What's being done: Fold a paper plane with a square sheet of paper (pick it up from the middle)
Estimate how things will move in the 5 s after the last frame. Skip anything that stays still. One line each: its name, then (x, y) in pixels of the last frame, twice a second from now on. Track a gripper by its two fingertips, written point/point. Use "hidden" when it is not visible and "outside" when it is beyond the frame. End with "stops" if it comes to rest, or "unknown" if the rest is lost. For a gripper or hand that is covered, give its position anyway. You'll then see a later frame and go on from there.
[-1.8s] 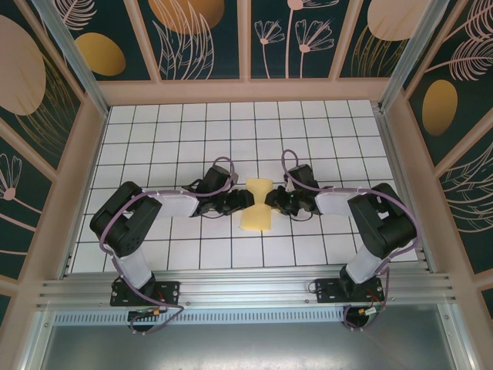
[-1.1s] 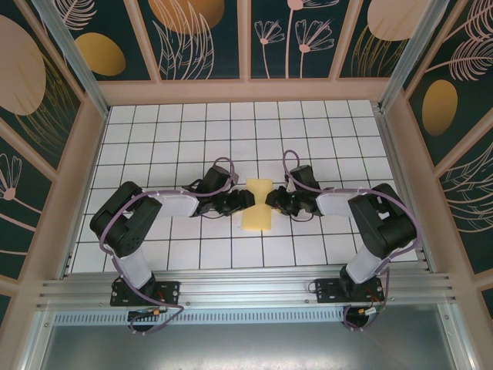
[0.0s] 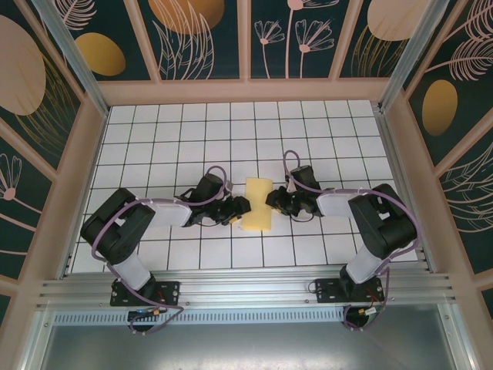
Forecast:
robot's left gripper: (241, 216)/(251, 210) (246, 214)/(255, 208) (251, 208)/(260, 202) (251, 200)/(258, 195) (254, 196)/(255, 196) (252, 196)/(252, 196) (250, 196)/(251, 196) (250, 197)/(250, 197) (251, 196)/(251, 196) (250, 197)/(251, 197) (246, 199)/(253, 195)
robot's right gripper: (267, 202)/(272, 206) (267, 202)/(272, 206) (267, 202)/(272, 206) (267, 202)/(272, 206) (269, 197)/(275, 201) (259, 204)/(270, 204) (243, 216)/(256, 210) (237, 225)/(250, 217) (244, 225)/(254, 219) (245, 222)/(251, 218) (249, 219)/(250, 219)

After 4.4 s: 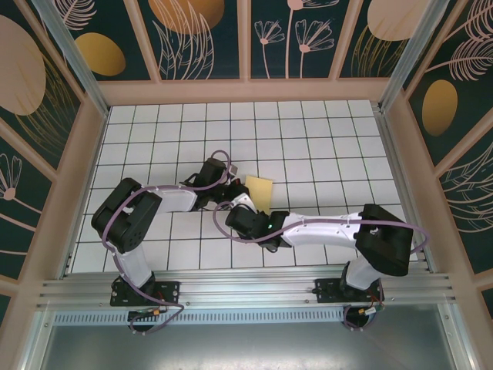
yellow paper sheet: (257, 202) (256, 201) (255, 200) (252, 199) (246, 198) (239, 197) (247, 201) (258, 207) stops
robot's left gripper: (250, 197)/(251, 197) (249, 198)/(252, 196) (226, 182)/(240, 175) (206, 185)/(221, 177) (195, 183)/(209, 175) (197, 196)/(207, 191) (203, 195)/(212, 189) (219, 201)/(224, 199) (235, 216)/(238, 215) (244, 221)/(245, 220) (246, 226)/(248, 226)
robot's right gripper: (244, 223)/(252, 218) (249, 220)/(249, 219) (248, 209)/(248, 208) (244, 195)/(245, 195) (240, 190)/(240, 189) (249, 197)/(250, 196) (263, 200)/(263, 200) (248, 211)/(248, 211) (255, 221)/(255, 221) stops

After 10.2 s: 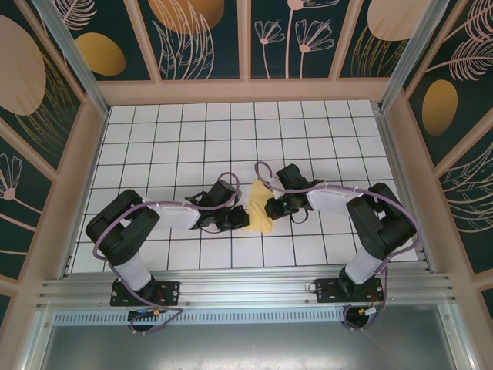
robot's left gripper: (246, 224)/(248, 223) (246, 223)/(248, 222) (256, 202)/(257, 201) (260, 201)/(261, 201) (258, 205)/(259, 204) stops
robot's right gripper: (268, 212)/(268, 212) (268, 212)/(268, 212) (268, 213)/(268, 212) (268, 213)/(268, 212) (268, 212)/(268, 212) (267, 213)/(268, 212) (270, 200)/(275, 199) (260, 216)/(260, 216) (259, 222)/(260, 222) stops

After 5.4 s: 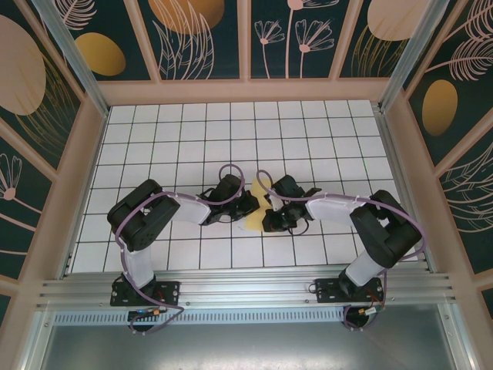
robot's right gripper: (265, 229)/(266, 229) (267, 227)/(268, 227) (268, 228)/(270, 228) (269, 228)/(270, 228) (273, 228)/(275, 229) (274, 221)/(277, 221) (263, 222)/(265, 222) (267, 222)/(270, 223) (273, 227)/(276, 227) (261, 219)/(264, 219) (268, 228)/(270, 228)

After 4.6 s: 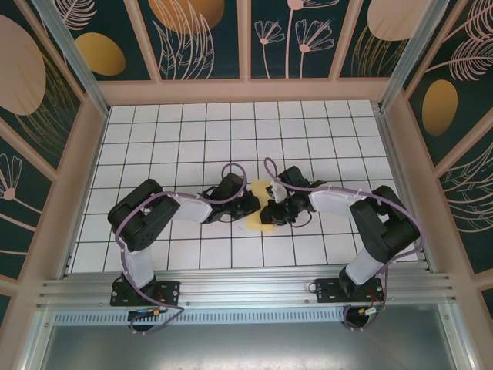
robot's left gripper: (258, 206)/(259, 206) (258, 206)/(259, 206) (257, 206)/(260, 205) (261, 202)/(264, 200) (268, 214)/(271, 213) (266, 215)/(269, 213) (265, 214)/(268, 212) (265, 213)/(268, 211) (261, 210)/(265, 208) (257, 206)/(262, 203) (253, 202)/(258, 198)
robot's right gripper: (261, 222)/(263, 223) (268, 228)/(270, 229) stops

